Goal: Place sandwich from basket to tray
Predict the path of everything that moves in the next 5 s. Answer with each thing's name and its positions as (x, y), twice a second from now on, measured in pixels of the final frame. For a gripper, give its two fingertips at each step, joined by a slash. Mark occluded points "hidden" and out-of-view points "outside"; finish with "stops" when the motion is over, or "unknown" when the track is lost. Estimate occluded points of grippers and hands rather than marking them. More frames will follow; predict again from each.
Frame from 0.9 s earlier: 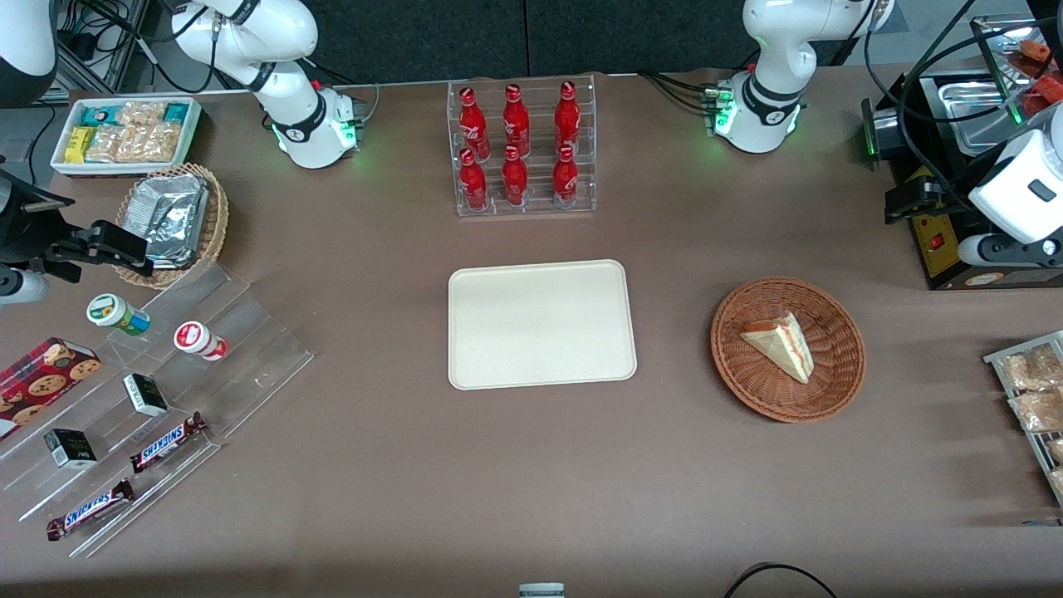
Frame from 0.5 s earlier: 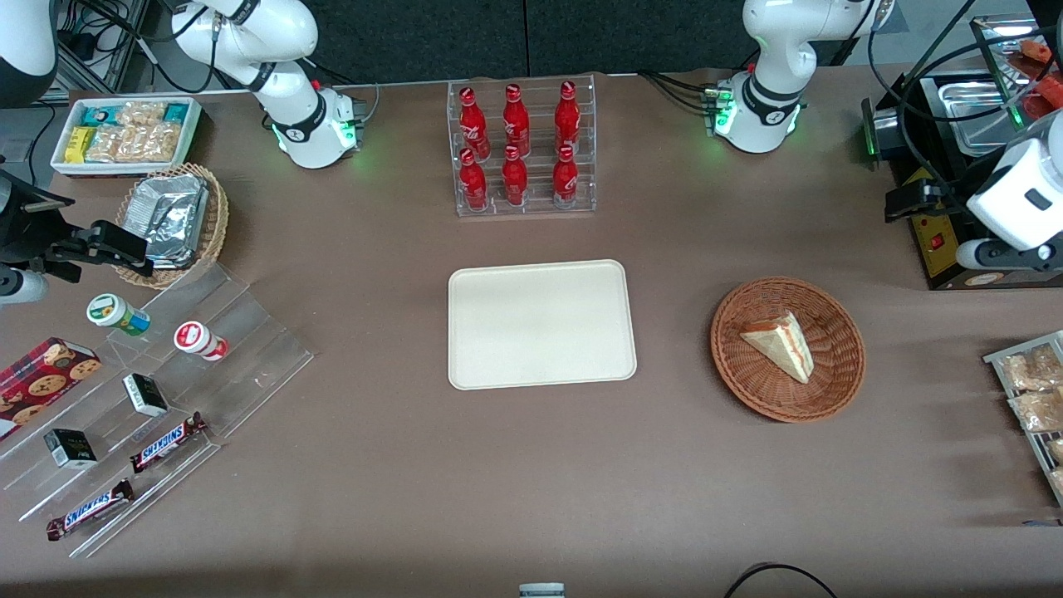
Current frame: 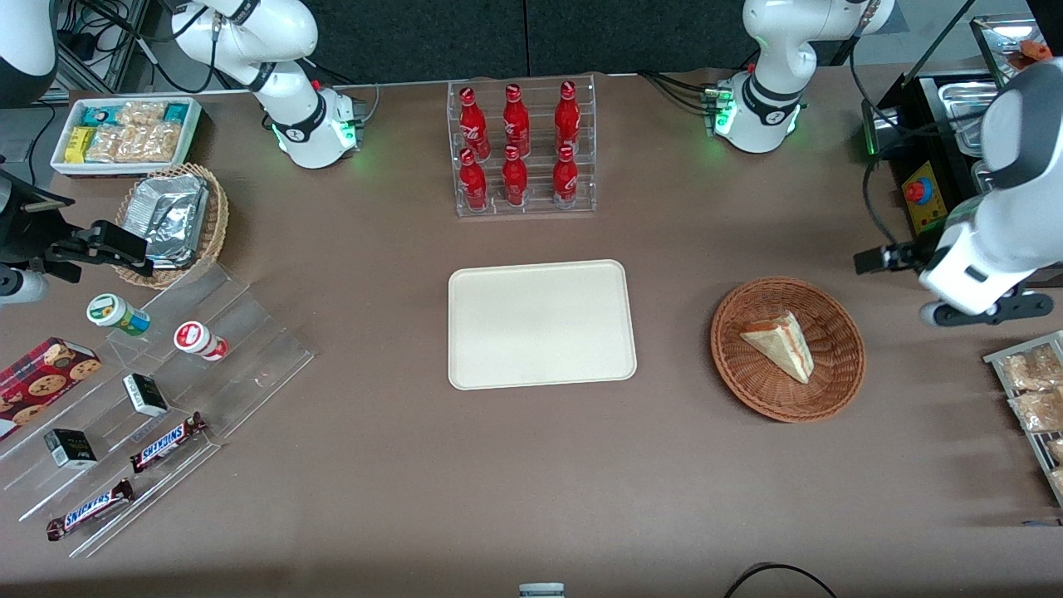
triangular sandwich: (782, 346) (782, 346) (782, 346) (782, 346) (782, 346) (782, 346) (783, 345) (781, 337) (737, 318) (628, 315) (568, 318)
gripper: (860, 269)/(922, 260) (820, 317)/(863, 289) (793, 333)/(825, 300) (785, 341)/(813, 308) (776, 348)/(803, 315) (768, 349)/(796, 318) (770, 343)/(785, 327) (782, 325)/(789, 318) (727, 300)/(738, 292) (610, 282)/(622, 279) (552, 299)/(563, 297)

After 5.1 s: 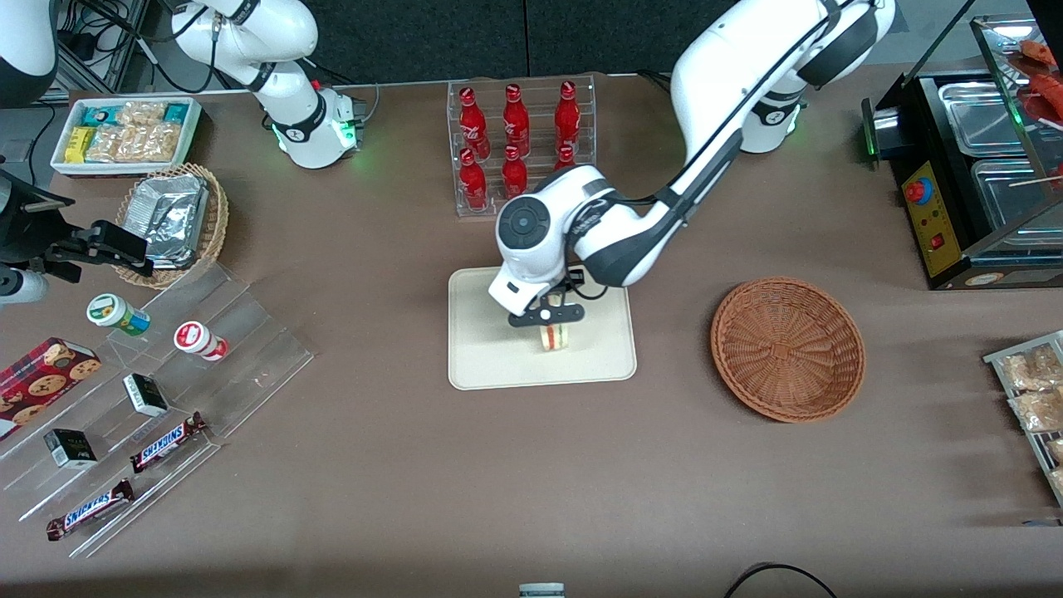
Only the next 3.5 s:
gripper: (545, 296)/(556, 295) (535, 299)/(546, 298) (519, 303)/(555, 300) (545, 314)/(593, 297) (656, 291)/(709, 261) (748, 251)/(812, 227) (855, 227)/(926, 214) (911, 206)/(985, 201)

